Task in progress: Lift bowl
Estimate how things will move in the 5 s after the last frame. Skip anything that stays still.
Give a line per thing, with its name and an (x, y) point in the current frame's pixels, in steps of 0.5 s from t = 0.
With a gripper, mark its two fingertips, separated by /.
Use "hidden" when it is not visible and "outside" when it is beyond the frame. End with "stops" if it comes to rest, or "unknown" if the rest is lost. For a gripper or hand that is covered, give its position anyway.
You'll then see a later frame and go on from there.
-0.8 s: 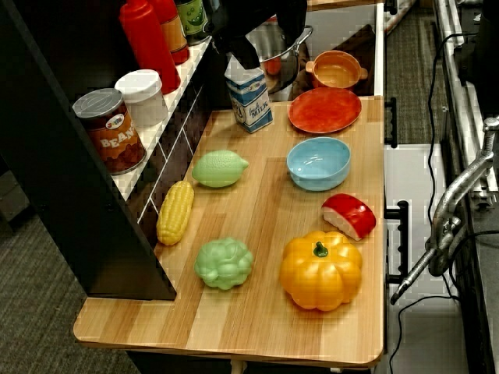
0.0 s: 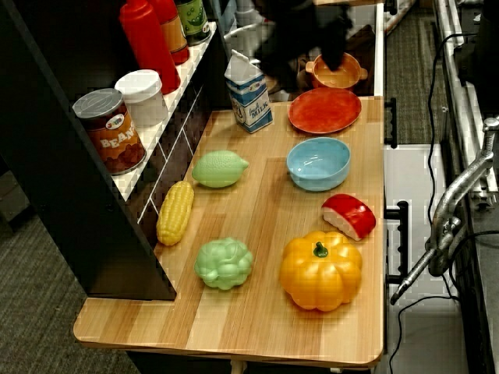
light blue bowl: (319, 164) (319, 164) (319, 164) (319, 164) (319, 164) (319, 164) (319, 164) (319, 164) (319, 164) (328, 165) (344, 167)
black robot gripper: (290, 90)/(334, 69) (292, 97)/(336, 77) (295, 104)/(338, 85) (287, 118)/(331, 101) (273, 137)/(318, 122) (264, 153)/(309, 138) (280, 161)/(317, 136) (293, 174)/(326, 146) (301, 189)/(331, 161) (310, 194)/(334, 170) (323, 197)/(338, 181)

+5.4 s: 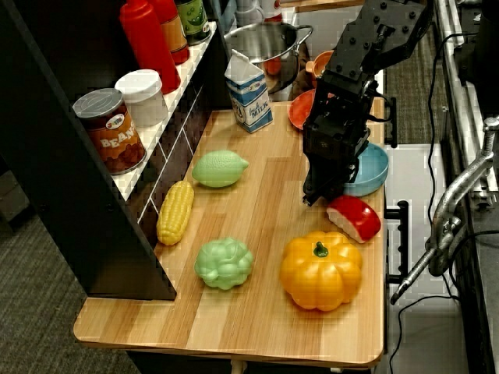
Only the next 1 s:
light blue bowl: (357, 169) (353, 134) (350, 113)
black robot gripper: (334, 199)/(341, 189) (329, 168)/(336, 159) (326, 150)/(333, 141)

